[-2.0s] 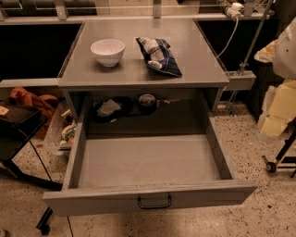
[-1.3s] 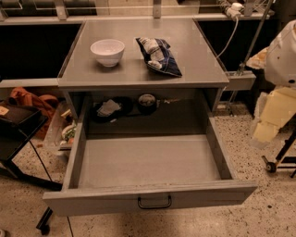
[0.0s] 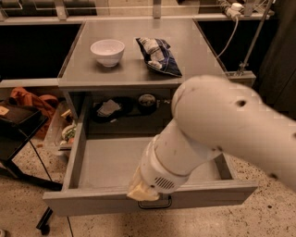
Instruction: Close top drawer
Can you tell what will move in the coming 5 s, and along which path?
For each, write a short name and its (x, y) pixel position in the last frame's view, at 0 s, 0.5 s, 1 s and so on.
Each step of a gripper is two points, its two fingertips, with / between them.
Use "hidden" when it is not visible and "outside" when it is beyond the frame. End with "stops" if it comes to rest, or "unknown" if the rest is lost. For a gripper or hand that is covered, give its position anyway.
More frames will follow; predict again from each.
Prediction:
robot gripper with yellow fingers: (129, 189)/(129, 195) (125, 187)/(125, 193) (116, 189)/(117, 193) (106, 191)/(107, 196) (95, 194)/(96, 199) (89, 195)/(90, 200) (84, 196)/(85, 200) (78, 199)/(79, 205) (75, 205)/(76, 210) (73, 207)/(73, 212) (71, 203)/(71, 207)

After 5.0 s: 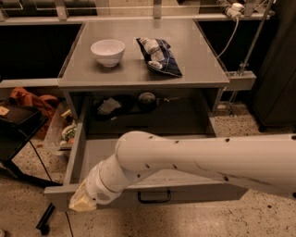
gray drawer with black handle: (148, 151) (148, 142) (147, 133) (146, 123) (145, 119) (145, 119) (145, 118) (145, 116) (145, 115) stops
robot gripper with yellow fingers: (71, 203)/(71, 207) (82, 181)/(77, 204) (94, 160)/(83, 200) (103, 140)/(88, 191) (105, 134)/(89, 181) (103, 132)/(90, 173) (98, 131)/(92, 152) (99, 125)/(94, 146) (106, 119)/(97, 149) (112, 114)/(101, 152) (126, 112)/(112, 155)

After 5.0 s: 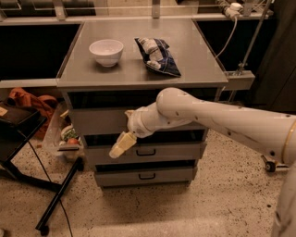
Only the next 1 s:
robot gripper with yellow fingers: (126, 112)/(112, 155) (139, 111)/(130, 156) (150, 108)/(144, 156)

